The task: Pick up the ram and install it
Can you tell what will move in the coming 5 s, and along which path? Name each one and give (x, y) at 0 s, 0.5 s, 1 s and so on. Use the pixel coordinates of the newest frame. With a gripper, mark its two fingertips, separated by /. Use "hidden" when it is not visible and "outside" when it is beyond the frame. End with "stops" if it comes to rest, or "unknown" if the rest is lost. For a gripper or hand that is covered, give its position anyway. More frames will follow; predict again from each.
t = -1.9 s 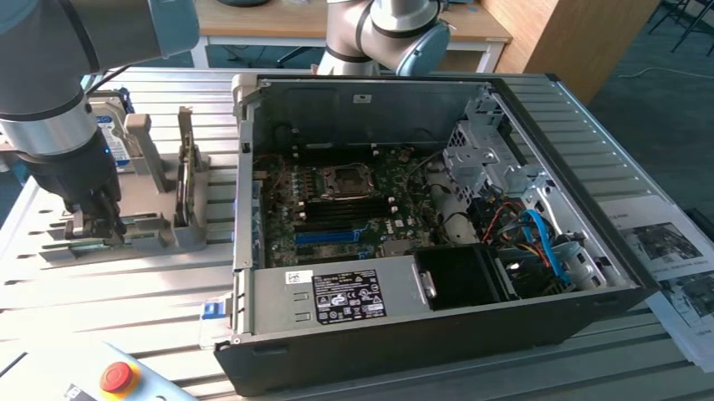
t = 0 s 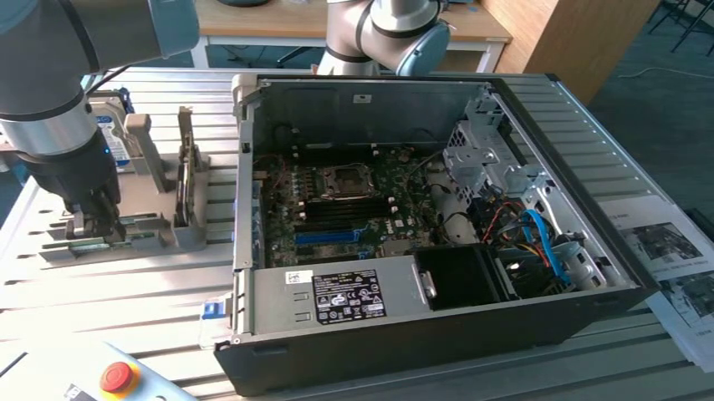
green RAM stick: (99, 242) (99, 242) (99, 242) (99, 242) (98, 240) (95, 237) (93, 233) (90, 230) (87, 226) (85, 223) (80, 217)
gripper: (115, 238)/(115, 239) (116, 237)/(115, 238) (116, 237)/(115, 238) (115, 236)/(115, 237) (114, 234)/(114, 235) (111, 230)/(111, 231) (109, 227)/(109, 228) (107, 223)/(107, 224) (105, 220)/(105, 221) (102, 216)/(102, 217) (98, 209)/(97, 210)

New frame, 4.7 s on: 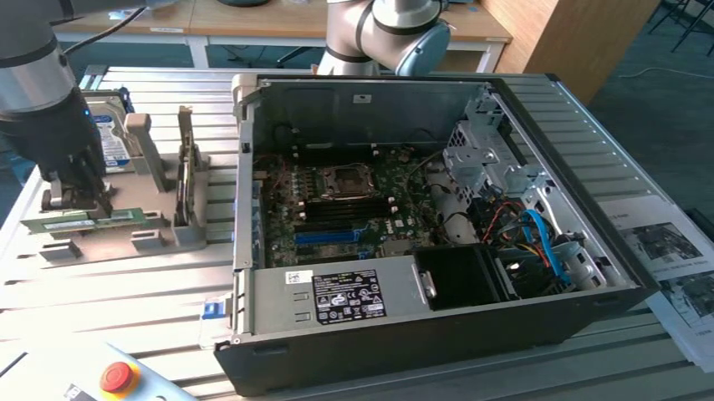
green RAM stick: (84, 222) (78, 213) (73, 205) (67, 197) (60, 188) (53, 177) (45, 165) (36, 153) (28, 141) (20, 130) (16, 124)
gripper: (101, 213)/(100, 214) (95, 205)/(95, 206) (90, 197)/(90, 198) (86, 190)/(85, 191) (80, 180)/(79, 182) (73, 170)/(72, 171) (65, 158)/(65, 160) (58, 146)/(57, 147) (50, 133)/(49, 135) (41, 120)/(40, 121) (38, 115)/(37, 116)

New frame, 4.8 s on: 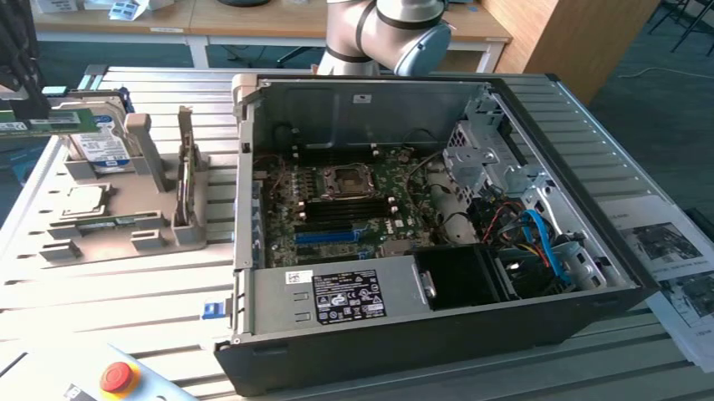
green RAM stick: (16, 124) (16, 124) (16, 124) (23, 123) (35, 123) (47, 123) (59, 123) (71, 123) (85, 122) (101, 122) (118, 122)
gripper: (38, 115)/(37, 117) (38, 115)/(37, 116) (38, 115)/(37, 116) (43, 115)/(43, 116) (54, 115)/(53, 116) (67, 115)/(66, 116) (80, 115)/(80, 116) (94, 114)/(94, 116) (108, 114)/(108, 115) (121, 114)/(121, 115) (140, 114)/(140, 115)

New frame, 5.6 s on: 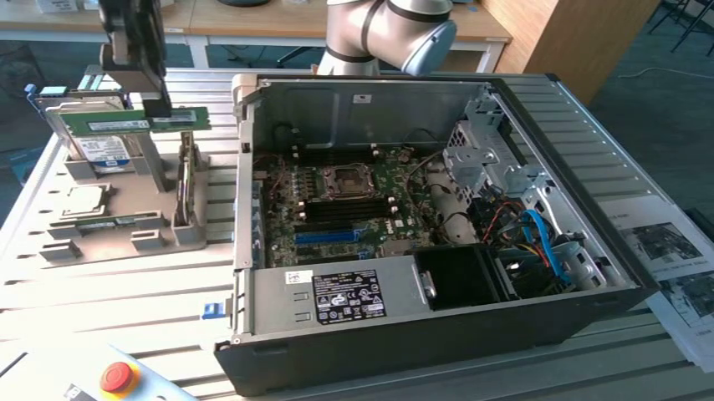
green RAM stick: (137, 121) (155, 121) (172, 121) (192, 121) (212, 120) (227, 120) (241, 120) (256, 120) (271, 120) (286, 120) (300, 119)
gripper: (161, 114)/(161, 115) (179, 113)/(179, 114) (197, 113)/(197, 114) (214, 113)/(214, 114) (231, 113)/(231, 114) (248, 113)/(248, 114) (264, 112)/(265, 113) (279, 112)/(279, 113) (294, 112)/(294, 113) (308, 112)/(308, 113) (321, 112)/(322, 113)

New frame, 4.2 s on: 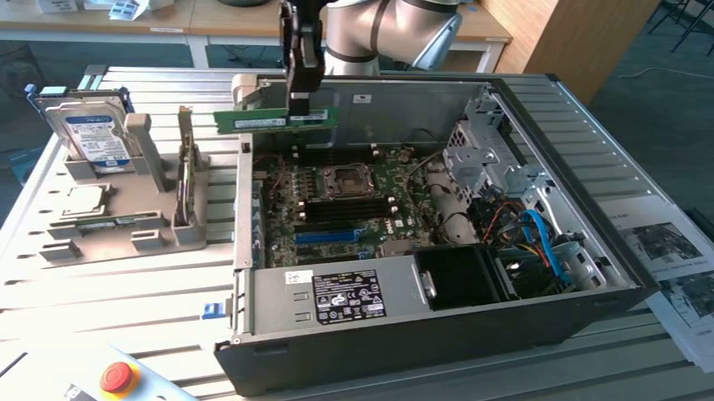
green RAM stick: (277, 120) (292, 119) (305, 119) (318, 119) (328, 119) (337, 119) (344, 119) stops
gripper: (299, 112)/(300, 113) (313, 112)/(314, 113) (327, 111)/(327, 112) (339, 111)/(339, 112) (350, 111)/(351, 112) (360, 111)/(361, 112) (365, 111)/(365, 112) stops

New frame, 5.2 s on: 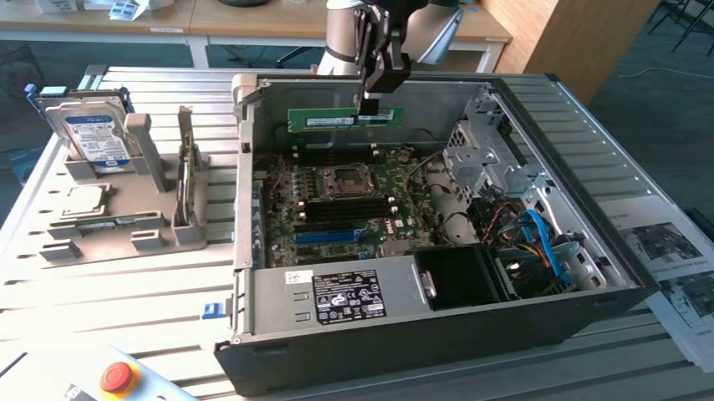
green RAM stick: (346, 118) (346, 118) (345, 118) (345, 117) (344, 115) (344, 114) (343, 112) (343, 110) (342, 108) stops
gripper: (367, 111)/(367, 112) (367, 111)/(367, 112) (367, 111)/(367, 112) (366, 110)/(367, 111) (365, 108)/(366, 109) (364, 106)/(365, 107) (364, 104)/(364, 105) (363, 102)/(363, 103) (362, 100)/(362, 101) stops

